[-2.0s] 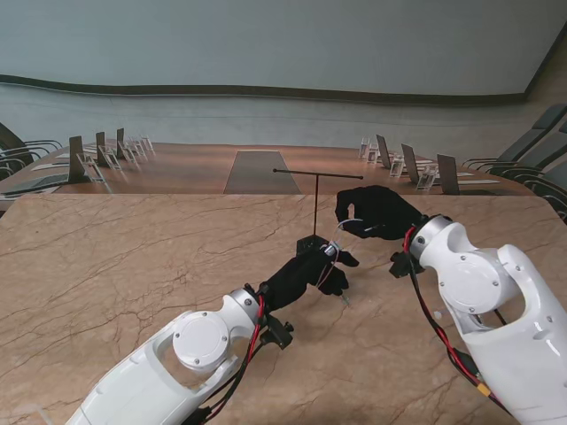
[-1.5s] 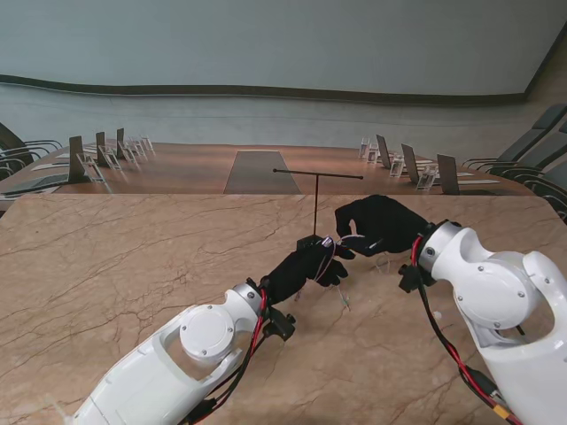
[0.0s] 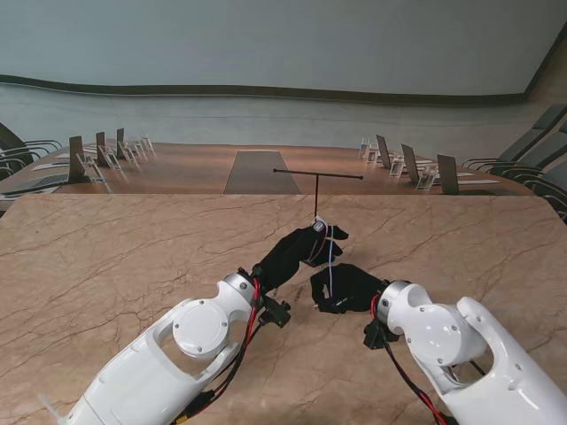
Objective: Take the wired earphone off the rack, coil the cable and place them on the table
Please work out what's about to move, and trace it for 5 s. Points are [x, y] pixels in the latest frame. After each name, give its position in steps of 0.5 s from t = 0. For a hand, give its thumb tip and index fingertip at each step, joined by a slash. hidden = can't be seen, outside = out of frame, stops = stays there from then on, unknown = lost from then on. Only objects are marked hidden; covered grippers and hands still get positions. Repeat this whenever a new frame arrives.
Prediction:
pink and blue wired earphones: [324, 252] [325, 255] [327, 264] [327, 271] [325, 263] [325, 260] [324, 256] [322, 255] stops
left robot hand: [319, 225]/[347, 236] [325, 227]/[353, 233] [329, 230]/[359, 234] [328, 233]/[361, 237] [323, 237]/[353, 242] [322, 242]/[354, 251] [322, 248]/[352, 259] [321, 248]/[350, 259] [320, 246]/[348, 258] [318, 245]/[345, 256] [317, 241]/[341, 254]
right robot hand: [316, 306]/[316, 299] [309, 312]/[308, 306] [308, 309]/[305, 301] [312, 293]/[311, 284] [327, 269]/[323, 259] [335, 244]/[332, 236] [338, 231]/[336, 223] [338, 229]/[336, 222] [336, 229]/[335, 222] [335, 230]/[334, 222] [335, 237]/[333, 230]

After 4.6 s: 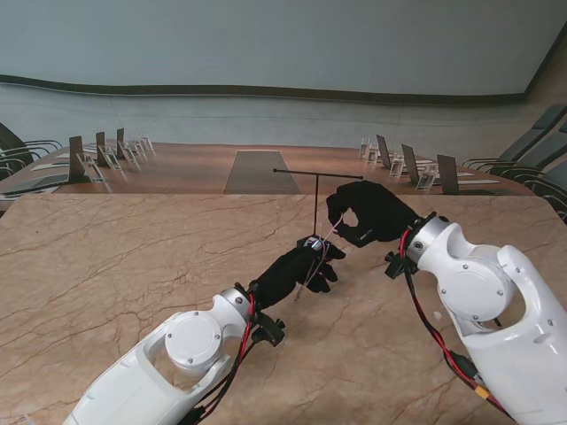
pink and blue wired earphones: [320, 254] [319, 254] [319, 254] [319, 253] [321, 255] [320, 264] [315, 265] [309, 258] [314, 249] [314, 243] [311, 235]
left robot hand: [318, 244]/[345, 256] [317, 241]/[340, 254] [316, 237]/[336, 251] [315, 237]/[335, 251] [313, 237]/[333, 251] [309, 236]/[333, 246] [309, 228]/[335, 236] [313, 232]/[338, 240] [314, 233]/[339, 240] [310, 228]/[336, 234] [304, 219]/[331, 224]
right robot hand: [335, 230]/[334, 222] [335, 239]/[333, 232] [335, 247]/[332, 240] [333, 246]/[333, 239] [329, 250]/[326, 243] [323, 262]/[320, 255] [313, 288]/[311, 281] [303, 300]/[302, 293] [296, 313]/[295, 304] [293, 320]/[292, 310] [296, 327]/[297, 315]

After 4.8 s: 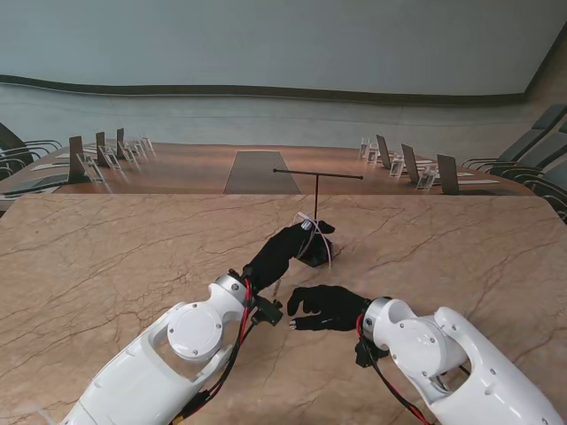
pink and blue wired earphones: [314, 240] [307, 228] [305, 228] [307, 237] [312, 241] [313, 242] [313, 240] [309, 237] [313, 236] stops
left robot hand: [307, 224]/[334, 230] [298, 210]/[325, 214] [297, 207]/[323, 211] [300, 215]/[326, 219] [304, 222]/[331, 226] [305, 225]/[332, 228] [303, 224]/[330, 227] [301, 222]/[328, 220] [307, 223]/[333, 218] [311, 221]/[338, 215] [309, 225]/[333, 221]
right robot hand: [291, 325]/[291, 313] [307, 330]/[308, 319] [329, 318]/[331, 305] [346, 271]/[343, 251] [336, 258]/[330, 237] [328, 255]/[322, 232] [317, 253]/[317, 225] [308, 251]/[312, 222] [302, 258]/[310, 228] [300, 255]/[311, 228] [302, 262]/[307, 236]

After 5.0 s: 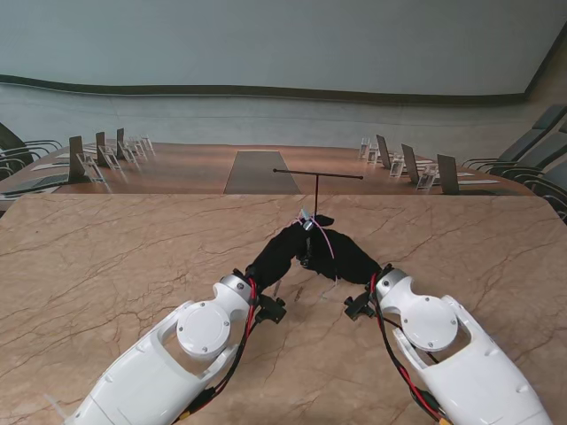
pink and blue wired earphones: [315, 237] [309, 235] [304, 235] [304, 237] [306, 235] [306, 239] [306, 239] [306, 237] [309, 236] [315, 237] [321, 240]
left robot hand: [309, 225]/[333, 221] [306, 223]/[327, 219] [303, 224]/[323, 220] [303, 225]/[324, 222] [305, 224]/[325, 219] [308, 224]/[328, 222] [309, 224]/[328, 222] [308, 223]/[327, 222] [307, 222]/[327, 222] [308, 225]/[327, 232] [309, 230]/[329, 243]
right robot hand: [302, 262]/[307, 236] [297, 259]/[302, 235] [297, 257]/[301, 237] [303, 255]/[306, 237] [315, 250]/[312, 229] [303, 257]/[303, 241] [300, 260]/[300, 246] [300, 263]/[299, 249] [312, 257]/[311, 242] [329, 246]/[326, 230] [334, 239]/[333, 228]

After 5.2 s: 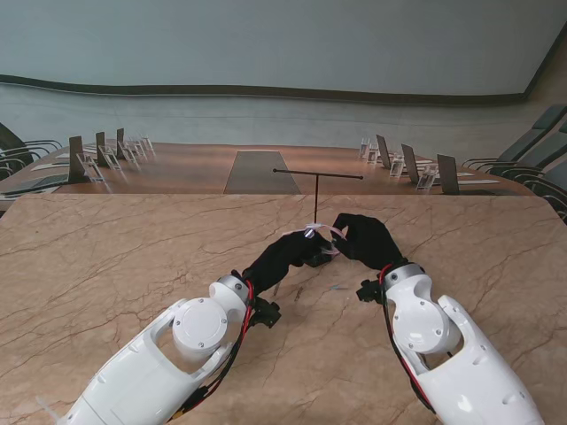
pink and blue wired earphones: [322, 242] [327, 242] [326, 246] [324, 251] [323, 254] [314, 256] [305, 260] [301, 264] [296, 267] [292, 272] [296, 274]
left robot hand: [310, 232]/[330, 246] [311, 238]/[325, 253] [299, 241]/[309, 254] [286, 243]/[293, 253] [297, 253]/[302, 244] [310, 257]/[317, 242] [318, 266]/[320, 248] [319, 274]/[320, 252] [322, 273]/[316, 250] [320, 266]/[313, 246] [315, 259]/[313, 243]
right robot hand: [333, 237]/[335, 229] [336, 230]/[336, 222] [338, 234]/[337, 226] [340, 238]/[338, 230] [335, 239]/[332, 231] [325, 237]/[320, 230] [315, 239]/[309, 232] [311, 243]/[304, 236] [305, 248]/[298, 240] [303, 255]/[296, 246] [308, 259]/[301, 248]

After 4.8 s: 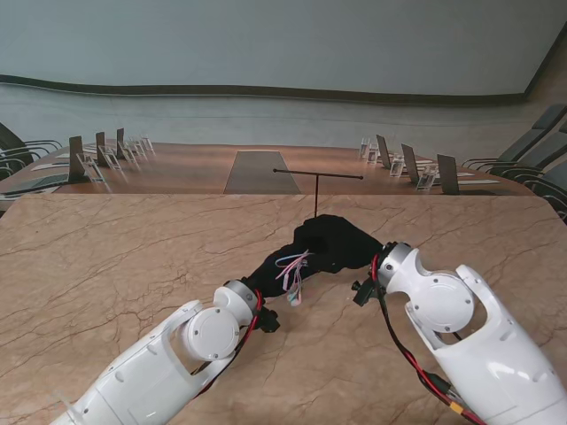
pink and blue wired earphones: [293, 274] [301, 274] [306, 273] [307, 275] [309, 278] [311, 278] [312, 278] stops
left robot hand: [315, 260]/[313, 243] [313, 256]/[315, 243] [304, 251]/[313, 238] [303, 247]/[312, 237] [301, 253]/[311, 236] [304, 248]/[310, 235] [306, 243]/[307, 233] [299, 236]/[301, 225] [302, 237]/[305, 224] [303, 235]/[305, 222] [304, 233]/[305, 220]
right robot hand: [306, 258]/[299, 248] [313, 262]/[307, 248] [321, 263]/[313, 254] [319, 264]/[308, 258] [319, 265]/[308, 260] [321, 265]/[310, 260] [324, 265]/[315, 260] [330, 270]/[321, 266] [328, 268]/[318, 264] [329, 271]/[320, 267] [330, 274]/[321, 269]

